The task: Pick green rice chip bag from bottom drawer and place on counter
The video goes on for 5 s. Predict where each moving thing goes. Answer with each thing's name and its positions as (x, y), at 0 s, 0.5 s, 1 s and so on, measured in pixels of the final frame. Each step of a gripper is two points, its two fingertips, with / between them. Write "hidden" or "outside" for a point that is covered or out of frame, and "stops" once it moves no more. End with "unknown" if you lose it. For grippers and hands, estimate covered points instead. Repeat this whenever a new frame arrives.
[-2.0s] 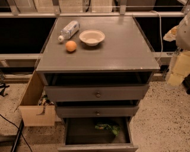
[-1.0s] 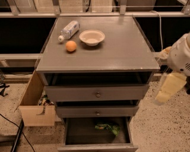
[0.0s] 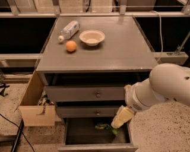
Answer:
robot gripper: (113, 126)/(125, 87) (114, 130)/(125, 92) (115, 142)/(126, 104) (115, 149)/(125, 114) (112, 151)/(123, 118) (112, 150)/(123, 118) (110, 149)/(120, 117) (107, 146)/(116, 116) (105, 144)/(115, 117) (103, 143)/(115, 118) (104, 141)/(116, 119)

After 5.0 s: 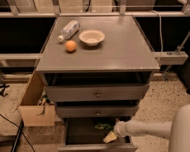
green rice chip bag: (108, 127) (108, 127) (108, 127) (108, 127) (108, 127) (108, 127) (107, 127) (105, 128) (105, 129) (104, 130) (105, 131)
robot gripper: (104, 141)/(116, 119) (104, 140)/(115, 119) (103, 140)/(115, 119) (104, 141)/(115, 120) (103, 140)/(115, 120) (102, 139)/(114, 121) (101, 137)/(111, 121) (103, 132)/(108, 124) (104, 131)/(107, 126) (105, 130)/(107, 126) (106, 130)/(108, 126)

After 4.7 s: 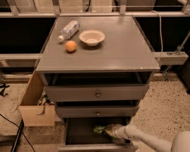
green rice chip bag: (104, 130) (106, 131) (109, 131) (113, 130) (115, 129) (118, 127) (124, 117) (130, 104) (135, 91) (140, 77) (137, 63)
robot gripper: (105, 130)/(107, 126) (106, 129)/(108, 126) (110, 129)/(111, 126) (115, 128)/(116, 124) (117, 126)/(118, 122) (120, 123)/(122, 120) (126, 114)/(128, 110) (133, 101)/(135, 96) (138, 87)/(140, 81) (143, 72)/(146, 66) (140, 59)/(142, 52)

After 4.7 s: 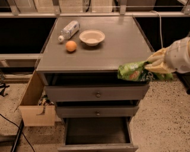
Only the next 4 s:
green rice chip bag: (142, 72) (134, 59) (126, 45) (118, 38) (113, 45) (112, 50) stops
robot gripper: (145, 67)/(148, 61) (138, 54)/(140, 48) (130, 42)/(132, 35) (122, 35)/(125, 28) (117, 42)/(119, 36) (115, 47)/(116, 41) (115, 47)/(116, 41) (115, 51)/(118, 37) (118, 65)/(122, 25)

